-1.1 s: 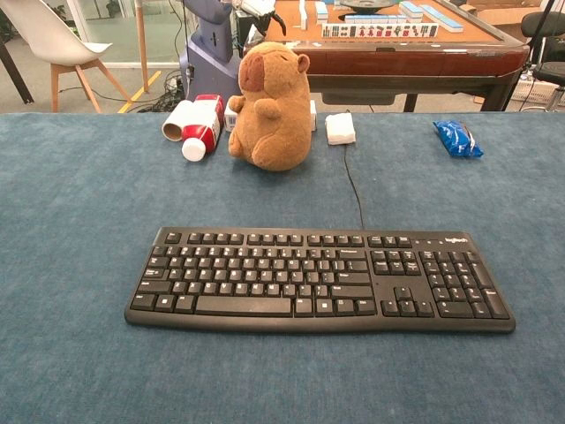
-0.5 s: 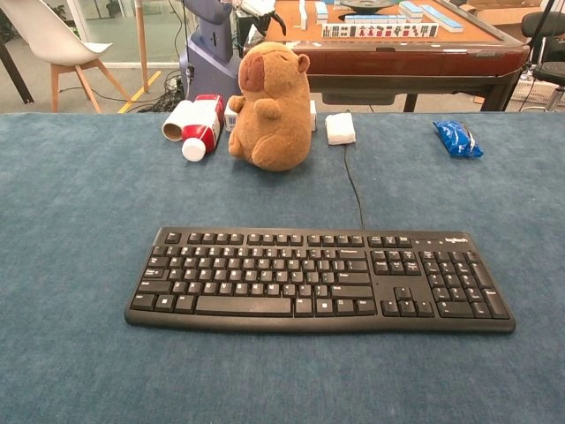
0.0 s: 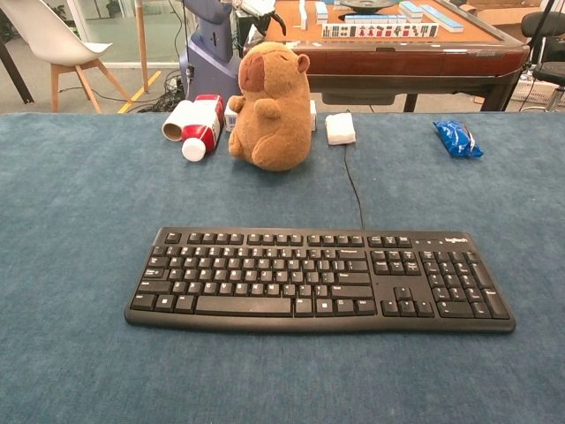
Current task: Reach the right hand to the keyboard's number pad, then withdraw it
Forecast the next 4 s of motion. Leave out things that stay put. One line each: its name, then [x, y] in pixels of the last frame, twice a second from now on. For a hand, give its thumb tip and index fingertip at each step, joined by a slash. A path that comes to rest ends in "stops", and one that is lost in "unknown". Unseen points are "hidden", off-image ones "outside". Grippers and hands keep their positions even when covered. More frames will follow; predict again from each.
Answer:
white and black robot hand: outside [503, 188]/[472, 208] [462, 218]/[440, 236] [440, 237]/[423, 254] [429, 245]/[414, 263] [426, 246]/[411, 264] [440, 228]/[420, 246] [499, 180]/[464, 199] outside

